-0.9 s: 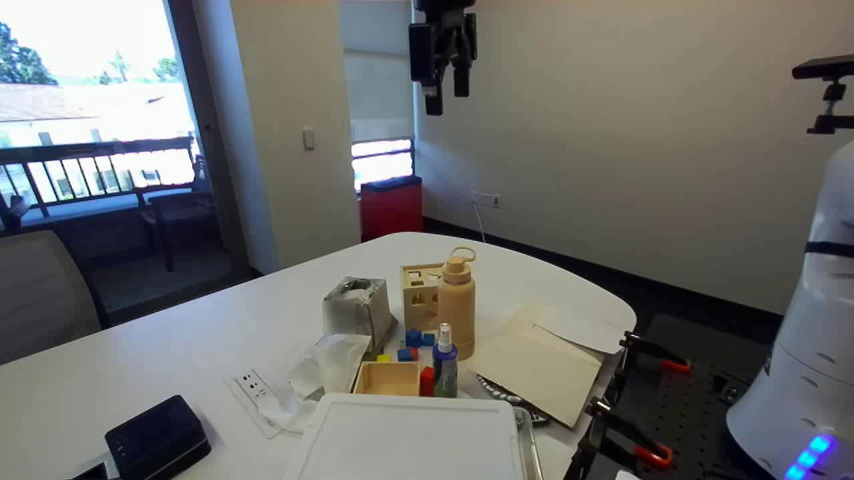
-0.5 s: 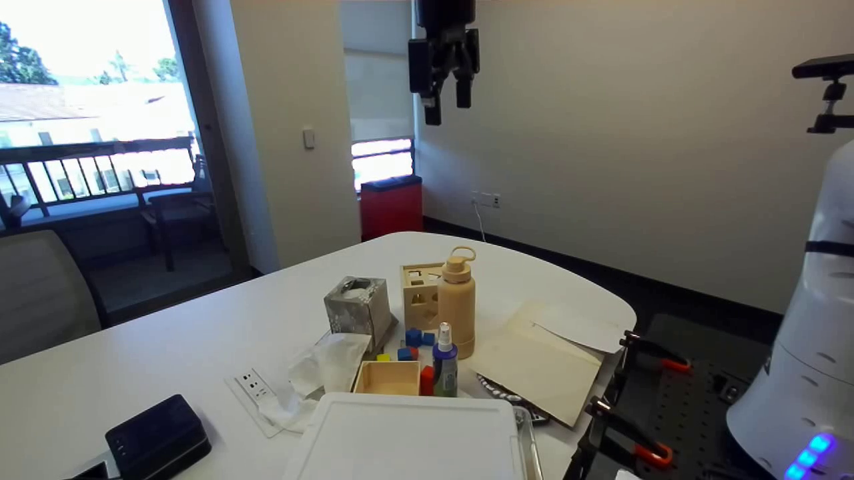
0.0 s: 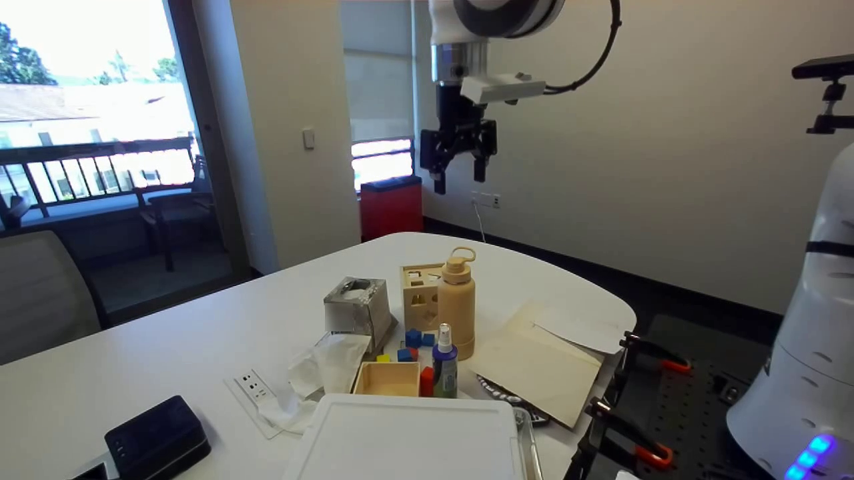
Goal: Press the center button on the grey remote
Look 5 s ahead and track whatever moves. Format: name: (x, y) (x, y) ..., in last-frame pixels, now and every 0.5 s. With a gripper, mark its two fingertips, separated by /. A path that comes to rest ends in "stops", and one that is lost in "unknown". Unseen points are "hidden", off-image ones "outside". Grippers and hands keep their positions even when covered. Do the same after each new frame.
gripper: (476, 182)/(440, 193) (493, 262)/(453, 271) (517, 319)/(478, 324) (513, 351)/(497, 353) (509, 375)/(509, 375) (501, 393)/(500, 393) (502, 408)/(501, 408) stops

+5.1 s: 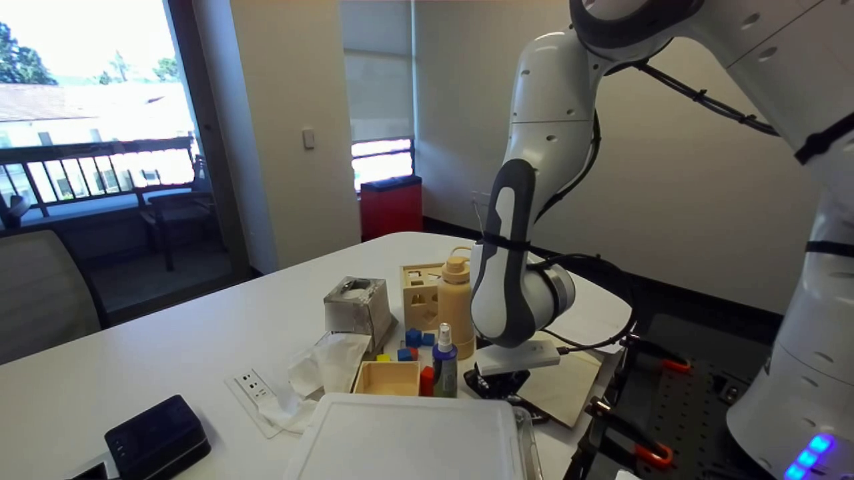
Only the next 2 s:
gripper: (498, 411)/(497, 411) (497, 412)/(497, 412) (487, 405)/(487, 405) (483, 354)/(481, 354) (481, 269)/(456, 277)

